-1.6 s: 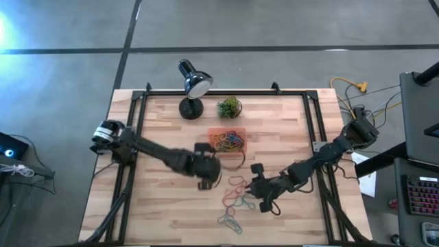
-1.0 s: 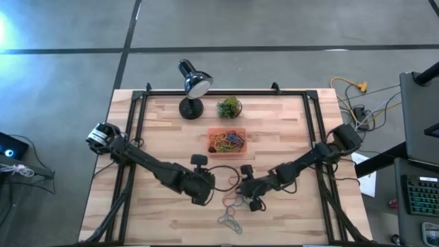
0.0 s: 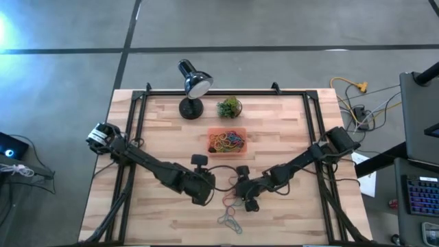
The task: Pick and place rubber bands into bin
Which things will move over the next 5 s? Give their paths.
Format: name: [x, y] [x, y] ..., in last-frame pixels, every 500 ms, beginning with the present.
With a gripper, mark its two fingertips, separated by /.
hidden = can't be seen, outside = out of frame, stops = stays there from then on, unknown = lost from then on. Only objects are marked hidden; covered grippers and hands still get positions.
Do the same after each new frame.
pink rubber band: [230, 202] [230, 201] [230, 200] [231, 194] [234, 170] [232, 142] [228, 136] [229, 138] stops
robot's left gripper: [211, 176]/[211, 180] [211, 176]/[211, 180] [211, 176]/[211, 180] [211, 176]/[211, 180] [210, 176]/[210, 181] [210, 177]/[210, 181] [210, 177]/[210, 181] [210, 177]/[210, 181] [211, 177]/[210, 182] [218, 180]/[218, 185] [231, 189]/[230, 193]
robot's right gripper: [234, 194]/[233, 189] [234, 192]/[234, 189] [235, 191]/[235, 191] [236, 178]/[236, 178] [233, 157]/[233, 157] [231, 129]/[231, 129] [231, 129]/[231, 129] [236, 140]/[236, 140] [235, 145]/[236, 140] [238, 149]/[238, 142] [246, 177]/[246, 170]

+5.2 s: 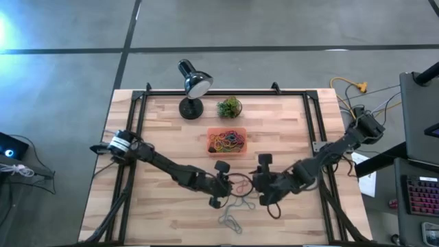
pink rubber band: [238, 183] [238, 183] [238, 183] [237, 184] [237, 184] [237, 184] [237, 184] [237, 184] [236, 184] [233, 182] [228, 175]
robot's left gripper: [233, 184]/[232, 188] [234, 179]/[233, 183] [231, 183]/[231, 187] [222, 182]/[222, 183] [236, 183]/[236, 184] [234, 180]/[234, 182] [227, 180]/[227, 184] [227, 180]/[227, 182] [228, 180]/[228, 180] [225, 173]/[225, 173] [227, 164]/[227, 164]
robot's right gripper: [249, 180]/[249, 173] [257, 183]/[257, 178] stops

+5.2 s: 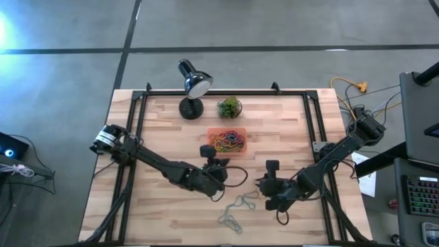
pink rubber band: [225, 171] [227, 160] [230, 149] [232, 141] stops
teal rubber band: [250, 199] [250, 199] [250, 199] [250, 199] [250, 199] [250, 199] [250, 199] [250, 199] [249, 199] [247, 199] [243, 192]
robot's left gripper: [228, 159]/[228, 159] [231, 142]/[231, 142] [229, 137]/[229, 137] [223, 135]/[223, 135] [220, 129]/[222, 131] [224, 160]/[225, 164] [220, 165]/[220, 169] stops
robot's right gripper: [256, 183]/[256, 180] [256, 183]/[256, 180] [256, 183]/[256, 180] [256, 183]/[256, 181] [256, 183]/[256, 181] [254, 193]/[254, 190] [246, 202]/[246, 199] [244, 198]/[244, 195] [244, 197]/[244, 195] [240, 195]/[240, 195] [237, 183]/[237, 183]

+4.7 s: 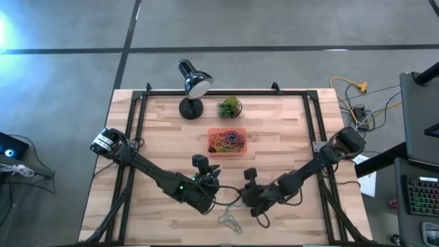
teal rubber band: [247, 199] [241, 188] [235, 177] [232, 161] [230, 144] [230, 140] stops
robot's left gripper: [219, 165]/[220, 169] [219, 165]/[220, 169] [219, 165]/[220, 169] [217, 165]/[218, 168] [217, 164]/[218, 168] [217, 165]/[218, 168] [218, 169]/[218, 173] [222, 193]/[221, 197] [229, 201]/[228, 205] [237, 198]/[236, 202] [240, 205]/[239, 209]
robot's right gripper: [238, 192]/[238, 192] [237, 175]/[237, 175] [236, 148]/[236, 148] [234, 132]/[234, 132] [234, 132]/[234, 132] [234, 137]/[235, 133] [244, 148]/[245, 144] [254, 176]/[254, 172] [256, 183]/[255, 179] stops

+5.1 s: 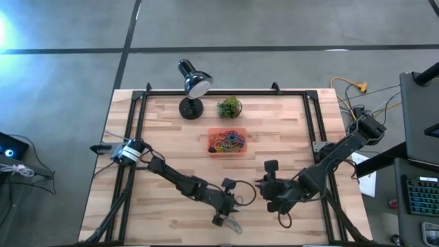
teal rubber band: [230, 209] [230, 209] [228, 207] [228, 206] [226, 200] [222, 179] [224, 149] [232, 142] stops
robot's left gripper: [240, 206]/[239, 210] [236, 204]/[235, 208] [230, 202]/[230, 205] [228, 199]/[228, 202] [227, 195]/[227, 195] [225, 175]/[225, 175] [224, 141]/[224, 141] [227, 137]/[227, 137] [226, 136]/[226, 136] [223, 135]/[223, 135] [224, 137]/[224, 140]

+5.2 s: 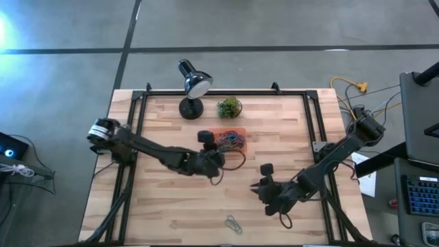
teal rubber band: [233, 224] [233, 224] [233, 224] [233, 224] [233, 224] [233, 224] [233, 224] [233, 224] [230, 221] [230, 202] [233, 174]
robot's left gripper: [223, 142]/[224, 146] [215, 162]/[215, 166] [210, 168]/[211, 172] stops
robot's right gripper: [251, 188]/[251, 186] [243, 207]/[243, 204] [235, 225]/[234, 222] [234, 226]/[232, 221] [236, 225]/[234, 219] [236, 222]/[235, 220] [236, 222]/[235, 220] [236, 222]/[236, 222] [235, 216]/[235, 216] [233, 202]/[233, 202] [234, 168]/[234, 168]

